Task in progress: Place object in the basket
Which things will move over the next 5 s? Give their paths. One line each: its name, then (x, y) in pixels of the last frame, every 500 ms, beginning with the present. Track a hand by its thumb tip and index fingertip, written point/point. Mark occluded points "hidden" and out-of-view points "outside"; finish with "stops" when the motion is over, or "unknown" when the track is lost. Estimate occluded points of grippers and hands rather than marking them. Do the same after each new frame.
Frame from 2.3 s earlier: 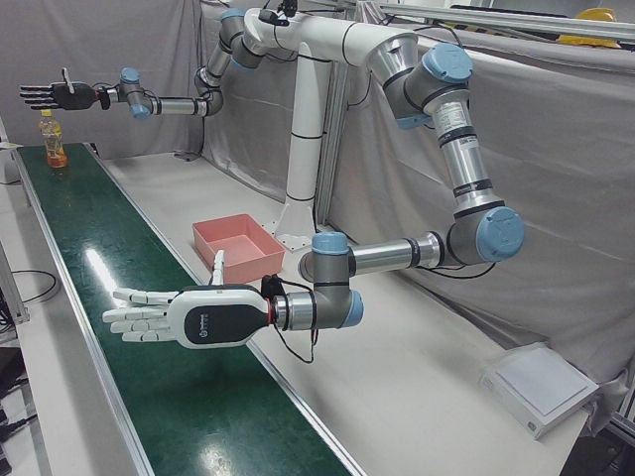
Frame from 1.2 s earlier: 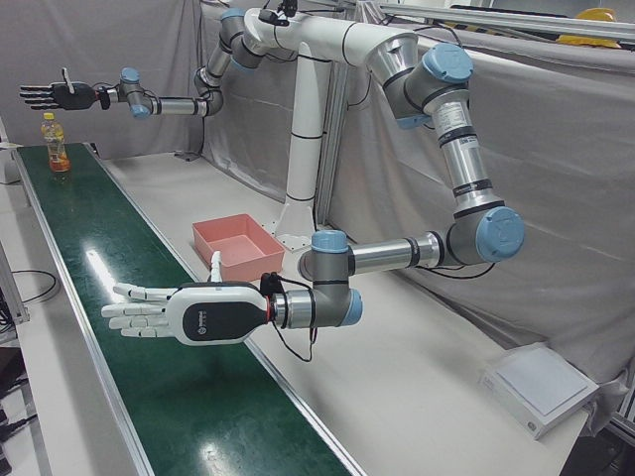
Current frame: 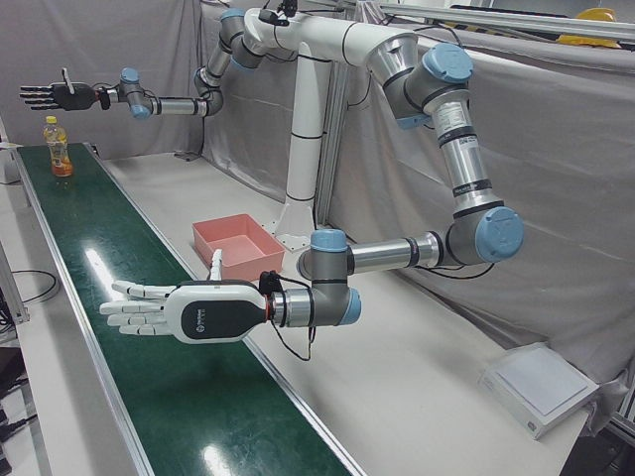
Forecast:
orange drink bottle with yellow cap: (58, 148) (59, 150) (60, 152) (61, 154) (63, 156) (64, 158) (65, 160) (67, 162) (68, 165) (69, 167) (71, 169)
right robot hand: (218, 251)/(113, 285) (218, 251)/(113, 285) (217, 251)/(113, 285) (217, 251)/(113, 285) (217, 251)/(114, 285) (217, 251)/(114, 284) (217, 250)/(113, 283) (217, 248)/(113, 281) (218, 246)/(114, 278) (218, 243)/(114, 274) (218, 240)/(114, 270)

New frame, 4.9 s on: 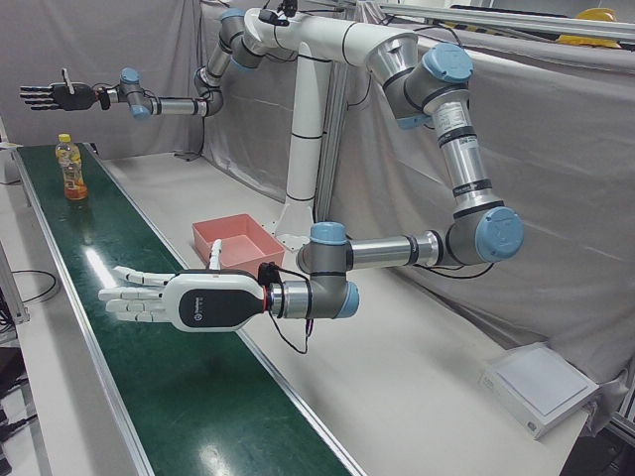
orange drink bottle with yellow cap: (70, 169) (72, 171) (74, 173) (75, 176) (77, 179) (78, 181) (80, 183) (82, 186) (84, 189) (85, 192) (87, 194)
right robot hand: (218, 241)/(114, 271) (219, 237)/(113, 266) (219, 234)/(113, 261) (218, 232)/(112, 258) (218, 231)/(112, 256) (218, 229)/(112, 255) (217, 228)/(111, 254) (216, 228)/(110, 253) (215, 229)/(110, 255) stops

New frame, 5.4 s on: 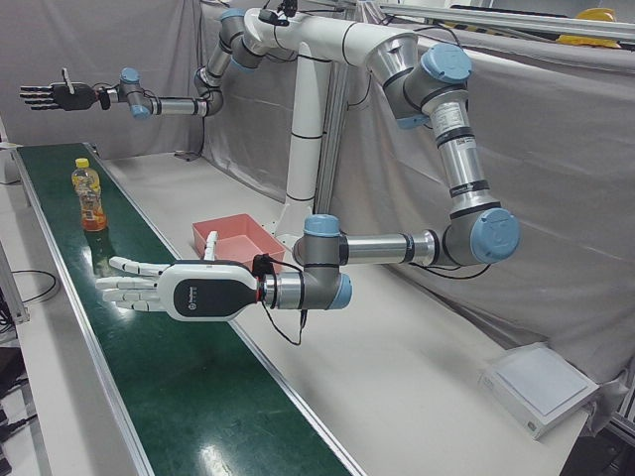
orange drink bottle with yellow cap: (88, 196) (91, 199) (92, 203) (94, 206) (96, 209) (98, 213) (101, 216) (103, 219) (106, 223) (108, 227) (111, 231)
right robot hand: (213, 233)/(110, 261) (213, 235)/(111, 265) (213, 236)/(111, 266) (212, 235)/(110, 265) (209, 234)/(107, 263) (205, 232)/(103, 261) (193, 223)/(92, 249) (182, 215)/(81, 238) (176, 217)/(78, 240) (171, 221)/(77, 245) (165, 221)/(73, 244)

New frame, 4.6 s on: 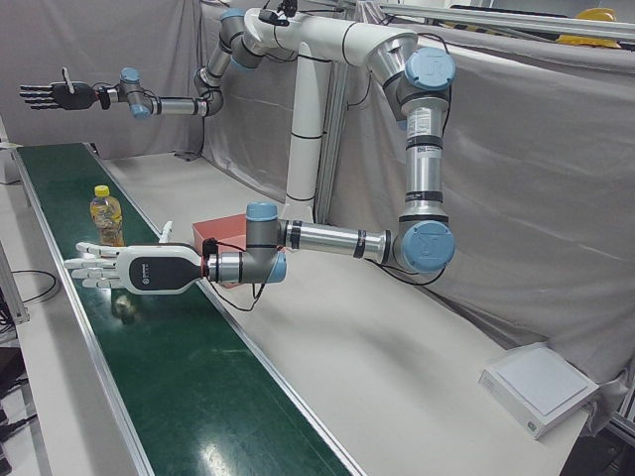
orange drink bottle with yellow cap: (109, 228) (112, 232) (114, 236) (117, 239) (119, 243) (121, 231) (122, 218) (143, 205) (177, 193) (207, 187) (222, 186)
right robot hand: (170, 222)/(76, 246) (163, 221)/(72, 243) (157, 220)/(68, 240) (151, 215)/(68, 234) (146, 210)/(70, 226) (143, 204)/(82, 213) (139, 198)/(95, 199) (156, 189)/(123, 187) (188, 179)/(162, 177) (217, 174)/(194, 172) (232, 174)/(209, 171)

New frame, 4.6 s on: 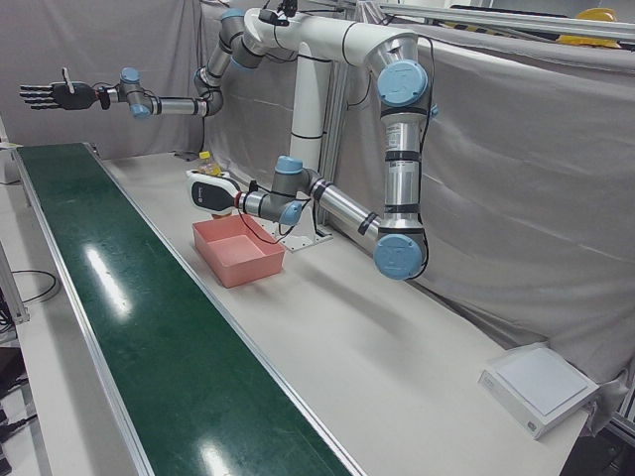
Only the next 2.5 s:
orange drink bottle with yellow cap: (214, 185) (224, 186) (234, 186) (235, 220) (230, 242) (224, 251)
right robot hand: (224, 174)/(201, 171) (234, 174)/(211, 171) (244, 174)/(221, 172) (260, 172)/(217, 179) (266, 170)/(212, 181) (265, 170)/(209, 178)

